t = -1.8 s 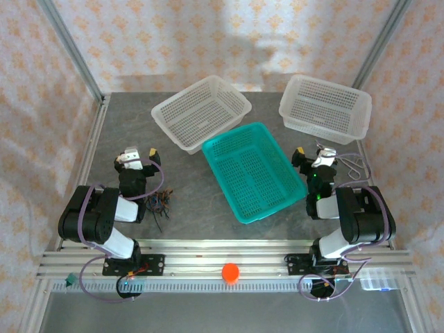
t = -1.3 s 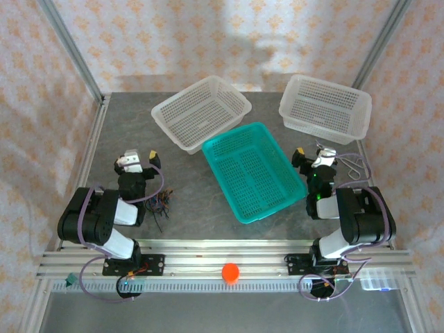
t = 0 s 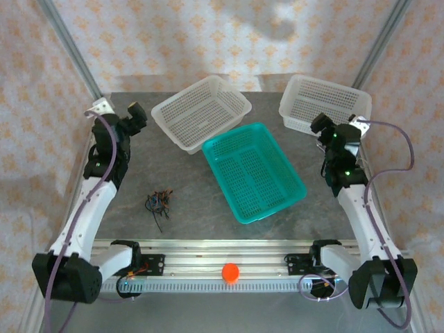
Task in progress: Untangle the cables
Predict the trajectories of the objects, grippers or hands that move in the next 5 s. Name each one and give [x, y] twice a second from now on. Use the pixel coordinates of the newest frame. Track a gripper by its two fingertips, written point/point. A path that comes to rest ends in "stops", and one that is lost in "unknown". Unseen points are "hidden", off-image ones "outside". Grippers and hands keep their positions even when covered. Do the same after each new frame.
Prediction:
white perforated basket: [201, 113] [201, 113] [201, 113] [201, 113] [202, 113] [203, 114] [203, 113] [200, 112] [188, 113] [171, 115] [154, 118]
robot's left gripper: [108, 119]/[133, 106] [157, 114]/[183, 111] [195, 121]/[219, 126] [206, 118]/[224, 123] [212, 116]/[226, 121] [213, 117]/[230, 123] [216, 120]/[232, 127] [216, 120]/[228, 125] [210, 122]/[221, 125] [204, 122]/[211, 123] [187, 118]/[193, 118]
robot's right gripper: [324, 117]/[345, 134] [300, 123]/[320, 136] [291, 131]/[310, 142] [290, 128]/[309, 137] [286, 131]/[304, 138] [286, 131]/[304, 138] [284, 132]/[301, 138] [273, 133]/[290, 138] [254, 147]/[272, 147] [257, 152]/[274, 153] [274, 156]/[292, 159]

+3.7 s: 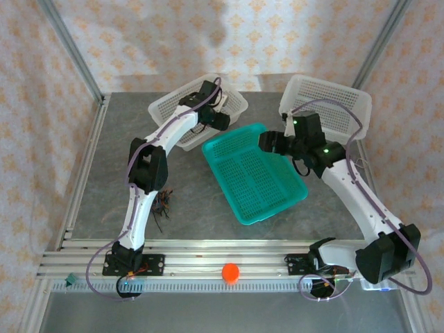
white perforated basket: [198, 111] [181, 114] [164, 116] [147, 119] [145, 120] [145, 120] [145, 120] [145, 120] [145, 120] [142, 120] [132, 121]
white perforated basket: [325, 109] [325, 109] [325, 109] [325, 109] [325, 109] [325, 109] [325, 109] [316, 105] [283, 100] [241, 104] [213, 110]
robot's left gripper: [213, 120]/[224, 124] [207, 123]/[216, 125] [195, 119]/[202, 120] [179, 117]/[184, 116] [171, 115]/[187, 111] [168, 117]/[185, 113] [165, 121]/[182, 117] [165, 124]/[182, 119] [158, 122]/[176, 117] [139, 127]/[157, 120] [140, 125]/[159, 117]
robot's right gripper: [262, 140]/[280, 141] [252, 151]/[269, 151] [266, 154]/[284, 156] [276, 158]/[294, 161] [289, 120]/[304, 126] [282, 102]/[294, 107] [277, 104]/[286, 107] [271, 106]/[275, 106] [238, 109]/[242, 109] [208, 130]/[211, 128] [187, 151]/[192, 142]

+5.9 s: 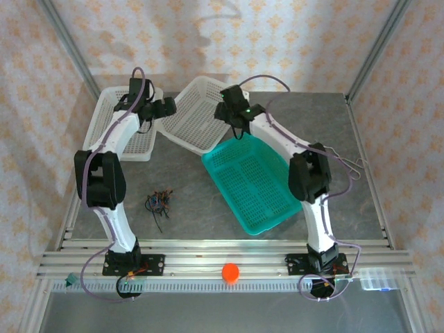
white perforated basket: [202, 114] [200, 115] [198, 116] [194, 119] stops
teal perforated basket: [255, 182] [256, 184] [259, 186] [265, 188] [266, 189] [266, 189] [265, 189] [273, 189] [275, 165] [276, 141] [277, 117]
robot's left gripper: [148, 113]/[170, 107] [152, 117]/[171, 109] [156, 115]/[174, 107] [156, 115]/[174, 107] [144, 121]/[166, 114] [152, 132]/[175, 125] [153, 132]/[176, 124] [155, 125]/[177, 117] [153, 122]/[175, 115] [145, 120]/[166, 112] [142, 114]/[163, 106]
robot's right gripper: [221, 112]/[235, 117] [222, 118]/[234, 123] [224, 122]/[229, 124] [215, 114]/[228, 116] [228, 131]/[241, 129] [223, 193]/[235, 188] [231, 204]/[240, 200] [238, 200]/[241, 199] [251, 183]/[255, 182] [241, 137]/[244, 137] [243, 117]/[246, 117]

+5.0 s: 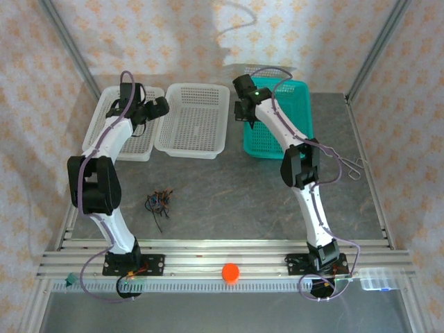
white perforated basket: [124, 123] [124, 123] [129, 123] [143, 123] [147, 123] stops
white perforated basket: [193, 120] [193, 120] [197, 120] [211, 119] [216, 119] stops
tangle of coloured cables: [158, 203] [158, 203] [158, 203] [158, 203] [158, 203] [158, 203] [158, 203] [158, 203] [158, 203] [178, 201] [216, 200]
thin black cable: [156, 208] [156, 208] [156, 208] [156, 208] [156, 208] [156, 208] [156, 208] [156, 208] [156, 208] [176, 205] [213, 202]
robot's left gripper: [142, 114]/[163, 106] [146, 121]/[166, 113] [159, 123]/[175, 117] [173, 122]/[189, 117] [177, 114]/[197, 110] [150, 118]/[176, 113] [127, 168]/[151, 156] [137, 193]/[157, 179] [143, 200]/[162, 186] [168, 196]/[183, 184] [211, 189]/[228, 181]
robot's right gripper: [243, 117]/[246, 117] [229, 109]/[246, 111] [227, 107]/[244, 110] [230, 112]/[247, 116] [239, 115]/[262, 119] [216, 130]/[240, 129] [192, 163]/[216, 156] [193, 153]/[218, 149] [200, 148]/[225, 147] [244, 148]/[266, 159] [258, 159]/[279, 172]

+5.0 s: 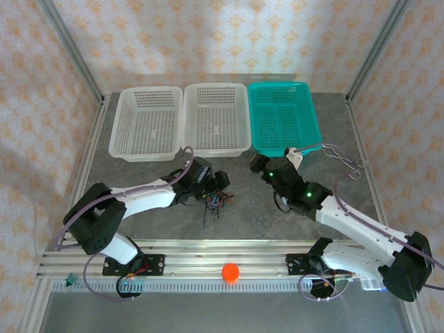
thin black cable: [212, 202] [216, 200] [216, 200] [216, 200] [216, 200] [216, 197] [215, 194] [216, 192] [217, 191] stops
robot's left gripper: [209, 189]/[226, 181] [217, 176]/[234, 169] [192, 181]/[209, 175] [194, 180]/[211, 176] [193, 180]/[211, 177] [186, 175]/[207, 173] [186, 176]/[207, 175] [192, 188]/[212, 189] [197, 190]/[217, 191] [200, 189]/[220, 190] [200, 192]/[220, 192]
robot's right gripper: [258, 159]/[278, 171] [253, 173]/[271, 178] [230, 190]/[237, 188] [226, 197]/[231, 194] [223, 197]/[228, 194] [221, 194]/[222, 194] [224, 192]/[224, 192] [224, 188]/[224, 188] [225, 189]/[225, 189] [224, 189]/[224, 189] [225, 184]/[225, 184]

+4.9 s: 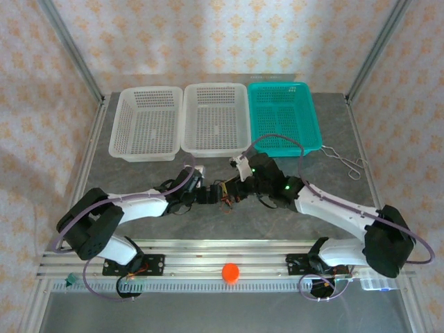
tangle of coloured cables: [222, 194] [220, 194] [210, 188] [209, 190] stops
thin black cable: [218, 189] [216, 181] [213, 162] [216, 162] [218, 161] [217, 162] [219, 159] [228, 140] [249, 118] [264, 122] [266, 125]
robot's left gripper: [200, 192]/[220, 192] [200, 192]/[220, 191] [200, 192]/[220, 191] [198, 191]/[218, 191] [193, 179]/[213, 178] [191, 176]/[210, 176] [194, 179]/[206, 178] [199, 180]/[208, 179] [198, 185]/[207, 184] [196, 175]/[209, 173] [192, 141]/[208, 140]
robot's right gripper: [225, 185]/[225, 185] [224, 174]/[224, 174] [228, 154]/[228, 154] [236, 151]/[236, 151] [245, 159]/[245, 159] [240, 162]/[241, 162] [241, 158]/[241, 158] [252, 132]/[252, 132] [270, 112]/[270, 112] [275, 107]/[275, 107] [268, 98]/[268, 98]

